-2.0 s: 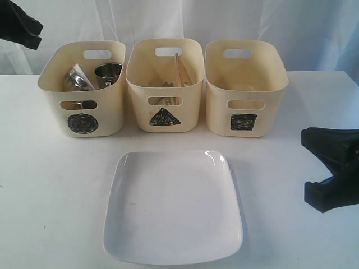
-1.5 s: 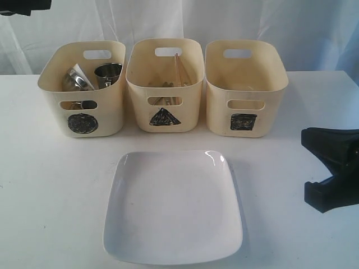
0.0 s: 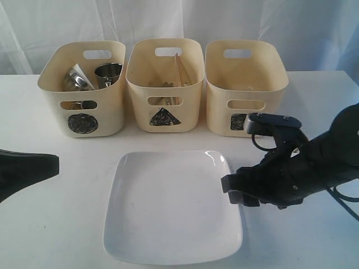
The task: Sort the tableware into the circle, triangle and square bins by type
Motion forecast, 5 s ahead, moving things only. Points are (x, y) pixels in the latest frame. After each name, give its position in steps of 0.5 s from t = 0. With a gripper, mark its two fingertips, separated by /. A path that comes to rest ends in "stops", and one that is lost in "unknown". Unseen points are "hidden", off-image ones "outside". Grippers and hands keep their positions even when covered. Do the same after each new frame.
white square plate: (173, 206) (173, 206) (173, 206) (167, 206) (164, 202) (165, 202) (167, 199) (173, 180) (184, 99) (235, 28) (269, 31)
left gripper: (58, 165)/(11, 205) (60, 168)/(11, 207) (58, 166)/(11, 206) (57, 168)/(11, 207) (56, 174)/(11, 212) (46, 192)/(8, 226) (38, 207)/(5, 237) (38, 208)/(5, 239) stops
right gripper: (223, 184)/(231, 198) (217, 197)/(231, 212) (207, 185)/(219, 205) (205, 181)/(220, 203) (204, 170)/(219, 189) (204, 172)/(220, 191) (206, 169)/(221, 185) (209, 141)/(222, 154) (230, 58)/(238, 75) outside (294, 6)/(317, 17)

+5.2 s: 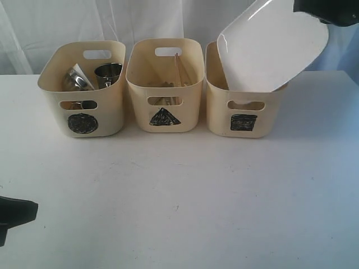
white square plate: (270, 50) (257, 71) (255, 76) stops
left gripper: (37, 211)/(4, 241) (34, 206)/(5, 236) (13, 174)/(3, 198) outside outside outside outside outside outside outside outside
right gripper: (294, 6)/(317, 17) outside (290, 55)/(303, 69) (302, 83)/(311, 95) (315, 110)/(319, 122) outside outside outside outside outside outside

